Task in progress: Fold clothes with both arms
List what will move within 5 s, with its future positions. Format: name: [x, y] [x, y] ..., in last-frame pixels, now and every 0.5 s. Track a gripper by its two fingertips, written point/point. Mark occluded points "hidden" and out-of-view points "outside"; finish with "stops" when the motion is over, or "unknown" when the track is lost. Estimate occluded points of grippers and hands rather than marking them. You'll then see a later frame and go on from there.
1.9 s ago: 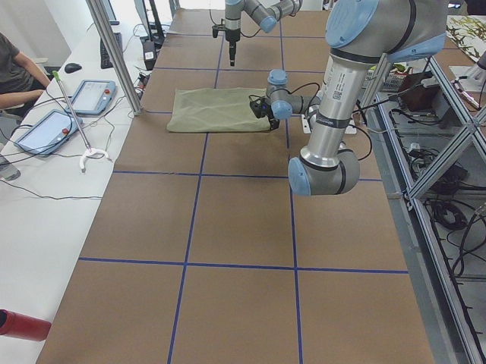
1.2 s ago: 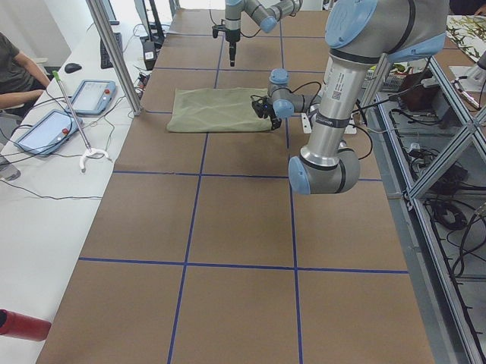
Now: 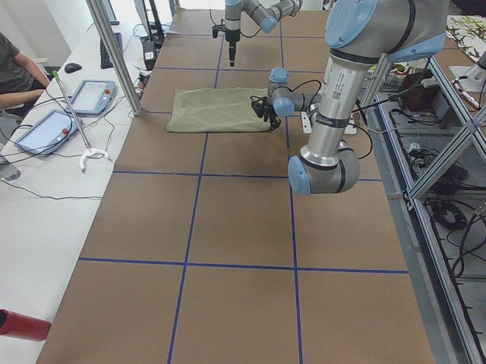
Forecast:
robot's left gripper: [271, 131]/[266, 122] [271, 130]/[266, 122] [268, 126]/[267, 125] [270, 119]/[269, 119] [271, 116]/[270, 116] [271, 116]/[271, 115] [273, 116]/[272, 115] [277, 118]/[276, 117] stops
robot's right gripper: [232, 67]/[233, 59] [232, 67]/[233, 59] [232, 67]/[233, 59] [236, 65]/[237, 58] [254, 76]/[257, 68] [265, 86]/[271, 79] [266, 92]/[275, 86] [266, 95]/[275, 89] [266, 97]/[276, 90] stops

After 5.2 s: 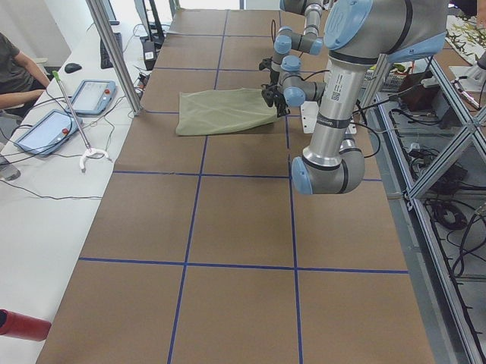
olive green shirt: [226, 111] [227, 111] [229, 111] [232, 110] [235, 110] [239, 109] [241, 110] [237, 111] [232, 113] [229, 113] [226, 113]
robot's left gripper: [279, 117]/[278, 116] [279, 117]/[278, 116] [279, 117]/[279, 117] [279, 117]/[279, 116] [282, 114]/[281, 113] [291, 104]/[290, 103] [287, 103]/[286, 102] [256, 109]/[256, 108] [234, 112]/[234, 111] [223, 112]/[223, 111] [208, 118]/[205, 113]
robot's right gripper: [269, 99]/[278, 92] [270, 99]/[276, 94] [273, 98]/[274, 97] [274, 96]/[274, 95] [276, 90]/[276, 90] [281, 81]/[281, 81] [275, 78]/[275, 78] [250, 78]/[251, 78] [229, 82]/[230, 82] [220, 84]/[220, 84] [209, 89]/[212, 88]

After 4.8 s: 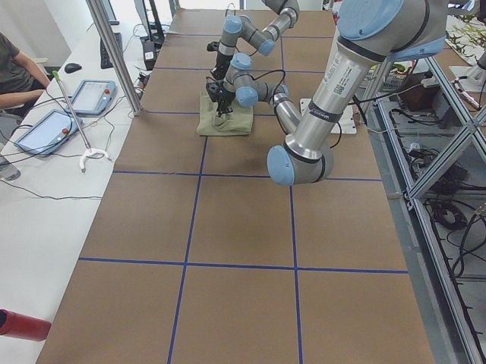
robot's left gripper: [219, 114]/[218, 112] [193, 124]/[189, 112] [185, 128]/[181, 113] [168, 143]/[169, 127] [153, 178]/[165, 162] [166, 225]/[185, 209] [191, 248]/[207, 227] [207, 265]/[219, 241] [215, 253]/[226, 229] [216, 253]/[227, 229] [218, 255]/[230, 231]
robot's right gripper: [217, 86]/[218, 86] [199, 88]/[207, 87] [195, 84]/[208, 81] [193, 68]/[203, 62] [199, 31]/[203, 25] [222, 16]/[221, 10] [235, 14]/[234, 8] [236, 13]/[237, 8] [238, 9]/[238, 4] [243, 1]/outside [247, 2]/outside

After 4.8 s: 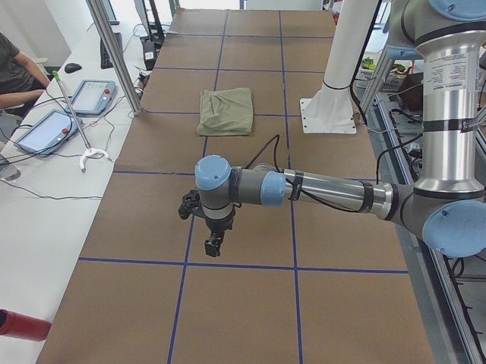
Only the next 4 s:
robot's left gripper: [217, 254]/[228, 230] [219, 255]/[228, 230] [220, 245]/[224, 219] stops

